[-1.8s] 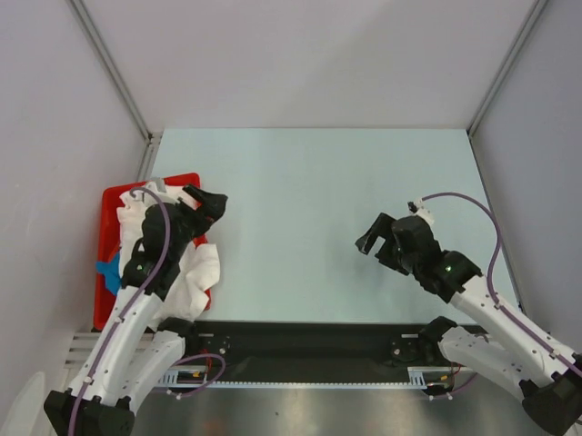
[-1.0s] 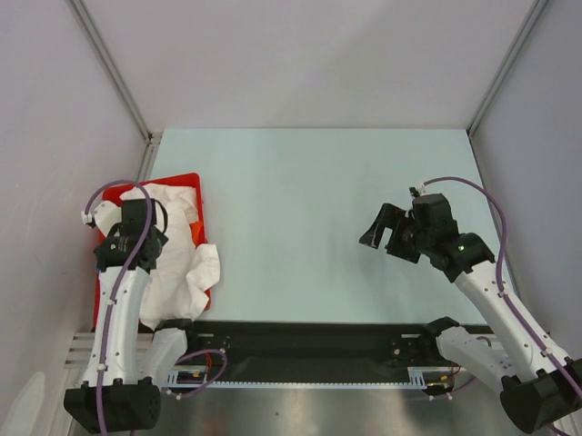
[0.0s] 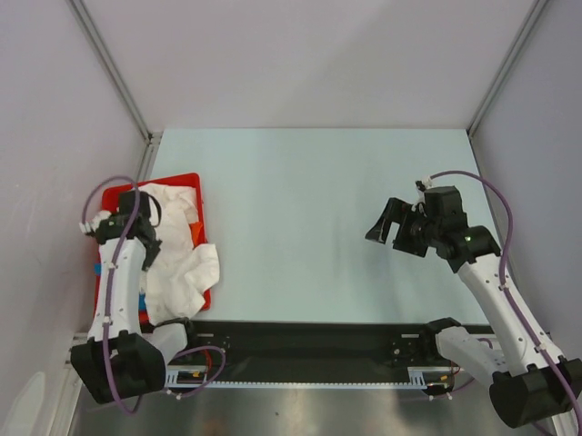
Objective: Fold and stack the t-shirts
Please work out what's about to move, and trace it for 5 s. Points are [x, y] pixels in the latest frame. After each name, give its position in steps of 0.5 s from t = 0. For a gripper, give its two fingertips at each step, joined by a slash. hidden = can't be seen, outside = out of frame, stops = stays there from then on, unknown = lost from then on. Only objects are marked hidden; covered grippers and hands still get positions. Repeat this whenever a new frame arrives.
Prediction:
white t-shirt with black print: [169, 253] [148, 198] [268, 238] [295, 248] [295, 249] [296, 246] [280, 225] [283, 207] [294, 176] [268, 182] [291, 223]
robot's left gripper: [146, 264]/[146, 264] [121, 150]/[121, 150] [306, 140]/[319, 134] [289, 225]/[315, 226] [292, 254]/[312, 257] [285, 237]/[285, 237] [225, 127]/[225, 127] [220, 63]/[220, 63] [256, 49]/[256, 49] [67, 22]/[67, 22] [299, 94]/[299, 94]
robot's right gripper: [367, 236]/[393, 245] [362, 227]/[388, 235] [373, 231]/[401, 240] [371, 249]/[398, 261] [358, 248]/[377, 253] [365, 241]/[365, 241] [377, 255]/[377, 255] [368, 264]/[368, 264] [371, 243]/[371, 243] [388, 259]/[388, 259] [391, 246]/[391, 246]

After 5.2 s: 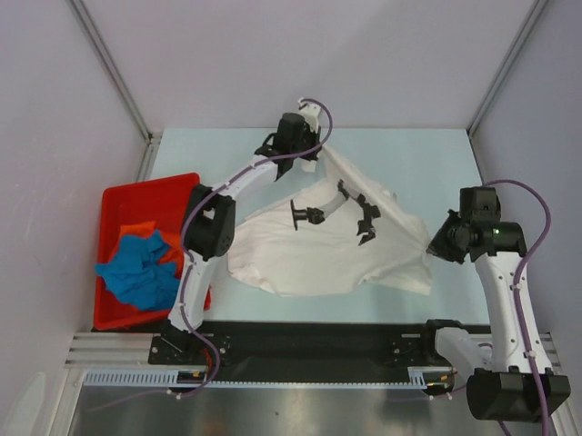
white t-shirt with black print: [335, 238] [336, 239] [336, 239] [336, 239] [335, 220] stops
robot's left gripper: [320, 146]/[320, 146] [291, 141]/[318, 144] [256, 234]/[278, 236] [257, 242]/[278, 242] [250, 207]/[271, 204] [252, 224]/[271, 224] [253, 232]/[263, 232] [255, 232]/[256, 232] [246, 218]/[246, 218] [248, 216]/[248, 216] [247, 221]/[247, 221]
robot's right gripper: [429, 251]/[429, 251] [429, 227]/[442, 234] [383, 250]/[403, 258] [367, 253]/[386, 260] [360, 225]/[380, 231] [383, 233]/[408, 244] [383, 246]/[408, 258] [389, 255]/[410, 268] [403, 271]/[420, 286] [402, 284]/[415, 297] [404, 279]/[414, 290]

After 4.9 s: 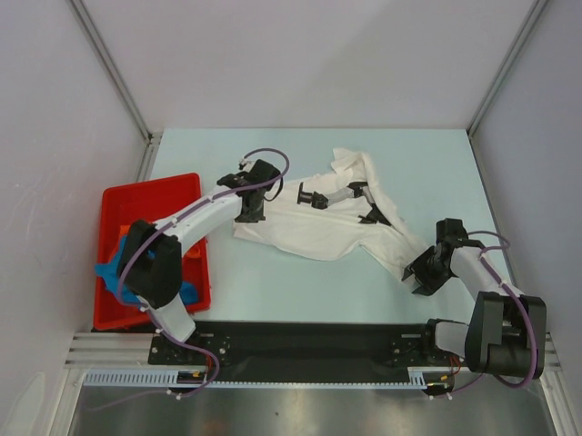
white t-shirt with black print: [335, 216] [335, 216] [335, 218] [333, 214] [350, 178] [347, 134] [351, 149] [333, 203] [340, 150] [327, 141] [340, 193]
robot's left gripper: [247, 219]/[247, 219] [251, 227]/[251, 227] [255, 237]/[255, 237] [252, 228]/[252, 228] [230, 135]/[230, 135] [180, 68]/[180, 68] [128, 41]/[128, 41] [23, 30]/[23, 30] [155, 18]/[155, 18] [72, 30]/[72, 30] [60, 9]/[60, 9]
robot's right gripper: [404, 279]/[414, 291] [404, 282]/[405, 283] [412, 286]/[412, 286] [419, 257]/[419, 257] [461, 146]/[461, 146] [530, 62]/[530, 62] outside outside outside outside outside

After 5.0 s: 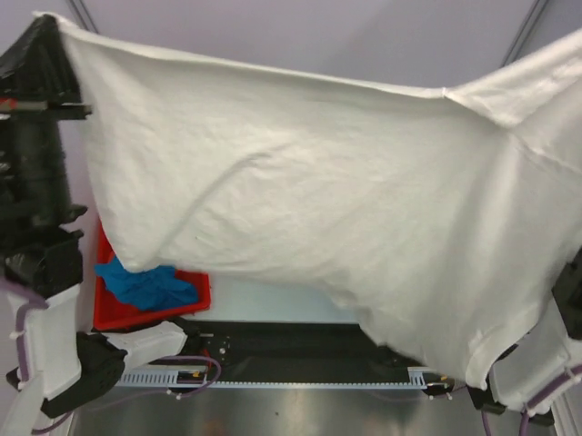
white t-shirt with black print: [341, 195] [318, 157] [278, 159] [339, 225] [362, 237] [351, 140] [332, 204] [332, 279] [351, 244] [360, 226] [360, 230]
robot's left gripper: [50, 10]/[50, 10] [61, 36]/[61, 36] [23, 37]/[23, 37] outside [202, 47]/[202, 47] [143, 36]/[143, 36] outside [202, 84]/[202, 84] [262, 138]/[262, 138] [263, 125]/[263, 125] [262, 154]/[262, 154]
robot's right gripper: outside outside outside outside outside outside outside [519, 99]/[519, 99] [451, 144]/[451, 144] [442, 133]/[442, 133] [442, 158]/[442, 158]

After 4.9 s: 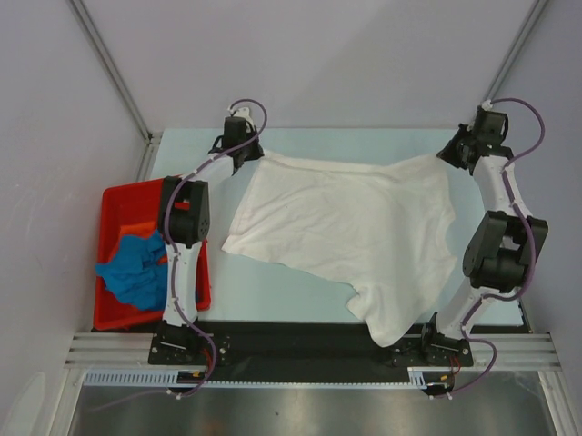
robot's left gripper: [262, 150]/[262, 150] [256, 168]/[256, 168] [249, 171]/[249, 171] [251, 176]/[251, 176] [252, 181]/[252, 181] [254, 174]/[254, 174] [254, 179]/[254, 179] [261, 152]/[261, 152] [262, 141]/[262, 141] [262, 141]/[262, 141] [260, 159]/[260, 159]
robot's right gripper: [440, 156]/[440, 156] [439, 218]/[439, 218] [439, 226]/[439, 226] [441, 231]/[441, 231] [441, 232]/[441, 232] [450, 204]/[450, 204] [446, 220]/[446, 220] [455, 180]/[455, 180] [455, 152]/[455, 152] [451, 140]/[451, 140] [458, 159]/[458, 159]

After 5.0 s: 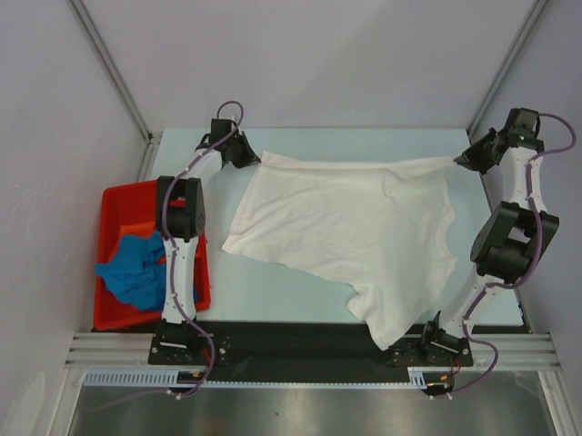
robot's left gripper: [259, 161]/[259, 161] [252, 173]/[252, 173] [251, 183]/[251, 183] [250, 186]/[251, 186] [237, 167]/[251, 162] [260, 172]/[265, 168] [264, 172]/[269, 169] [266, 173]/[270, 170] [267, 172]/[271, 168] [266, 172]/[271, 167] [270, 184]/[276, 181]
robot's right gripper: [458, 162]/[458, 162] [449, 207]/[449, 207] [446, 225]/[446, 225] [446, 231]/[446, 231] [446, 204]/[460, 224] [445, 183]/[451, 198] [441, 195]/[443, 204] [445, 188]/[445, 188] [451, 181]/[451, 181] [463, 171]/[471, 180] [425, 192]/[441, 203]

